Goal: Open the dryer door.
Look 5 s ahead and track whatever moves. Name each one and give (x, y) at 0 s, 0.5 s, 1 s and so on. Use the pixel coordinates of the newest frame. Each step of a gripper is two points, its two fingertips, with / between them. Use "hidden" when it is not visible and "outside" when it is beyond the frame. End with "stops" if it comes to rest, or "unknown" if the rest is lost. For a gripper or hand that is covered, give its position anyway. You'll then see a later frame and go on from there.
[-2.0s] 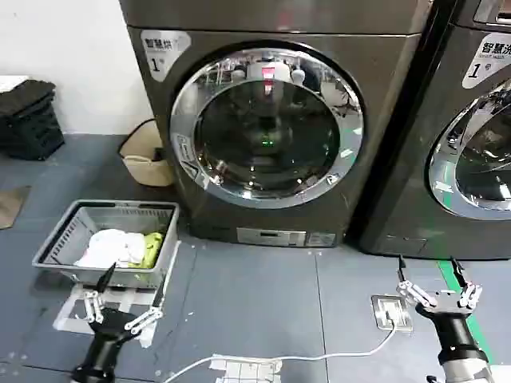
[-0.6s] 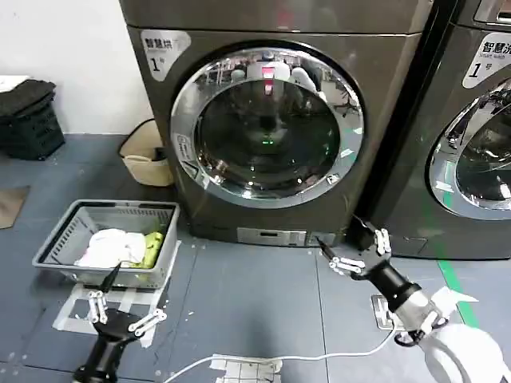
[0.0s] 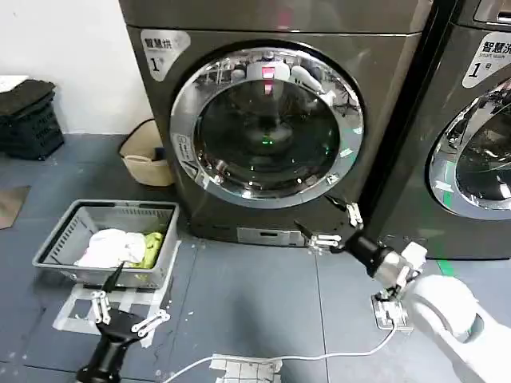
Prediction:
round chrome-rimmed dryer door: (267, 128) (267, 128) (267, 128) (267, 128) (267, 128) (267, 128) (267, 128) (267, 128) (266, 128) (261, 128) (254, 130)
right gripper: (294, 221)/(324, 195) (269, 206)/(298, 180) (245, 197)/(275, 172) (221, 188)/(252, 165) (207, 178)/(240, 155) (192, 169)/(224, 151) (181, 166)/(212, 149) (173, 167)/(204, 147) (167, 167)/(197, 146) (164, 168)/(193, 147) (160, 181)/(186, 155)

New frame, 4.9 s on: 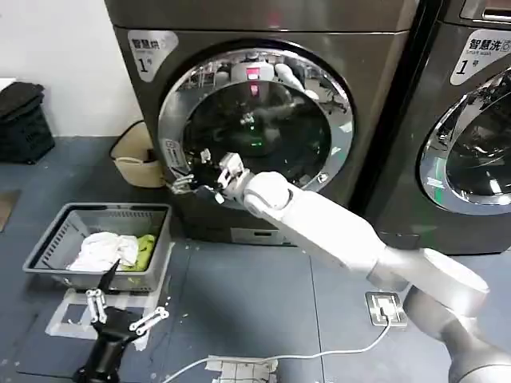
round chrome-rimmed dryer door: (255, 129) (248, 136) (245, 145) (242, 156) (248, 168) (261, 176) (274, 183) (286, 190) (296, 198) (317, 208) (351, 220)
left gripper: (120, 259)/(169, 276) (109, 253)/(158, 270) (87, 241)/(138, 254) (61, 221)/(112, 230) (67, 193)/(113, 209) (117, 187)/(150, 218) (175, 186)/(195, 234) (221, 187)/(232, 245) (247, 189)/(257, 251) (273, 192)/(286, 251) (295, 190)/(310, 239)
right gripper: (162, 178)/(188, 152) (158, 197)/(181, 168) (167, 223)/(182, 184) (176, 254)/(188, 207) (191, 283)/(201, 228) (225, 290)/(237, 234) (262, 291)/(278, 236) (316, 284)/(340, 236) (393, 263)/(432, 232) (500, 271)/(509, 247) outside

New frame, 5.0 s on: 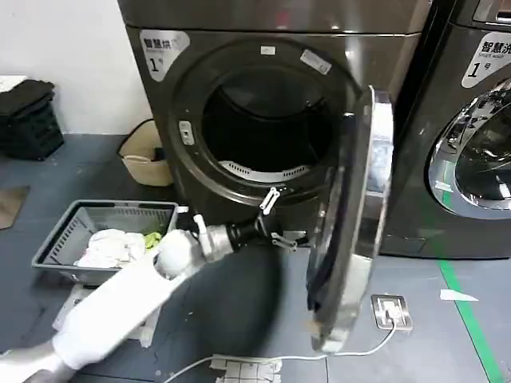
round chrome-rimmed dryer door: (351, 220) (398, 227) (430, 226) (449, 207) (454, 182) stops
left gripper: (295, 190)/(310, 239) (339, 189)/(354, 235) (361, 188)/(374, 234) (383, 177)/(405, 220) (407, 176)/(423, 218) (406, 180)/(420, 223) (317, 191)/(338, 219) (227, 202)/(257, 216) (141, 216)/(176, 219) (110, 242)/(125, 247) (86, 257)/(101, 254)

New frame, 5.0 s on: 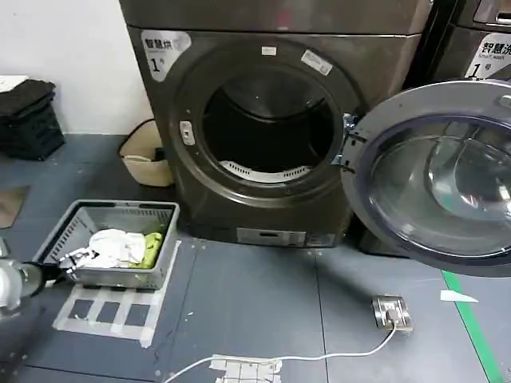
left gripper: (86, 257)/(101, 254) (89, 246)/(111, 237) (94, 232)/(123, 218) (100, 222)/(131, 204) (102, 221)/(133, 204) (101, 222)/(133, 204) (99, 222)/(132, 206) (98, 215)/(130, 198) (98, 213)/(131, 194) (97, 212)/(129, 193) (92, 216)/(123, 196)

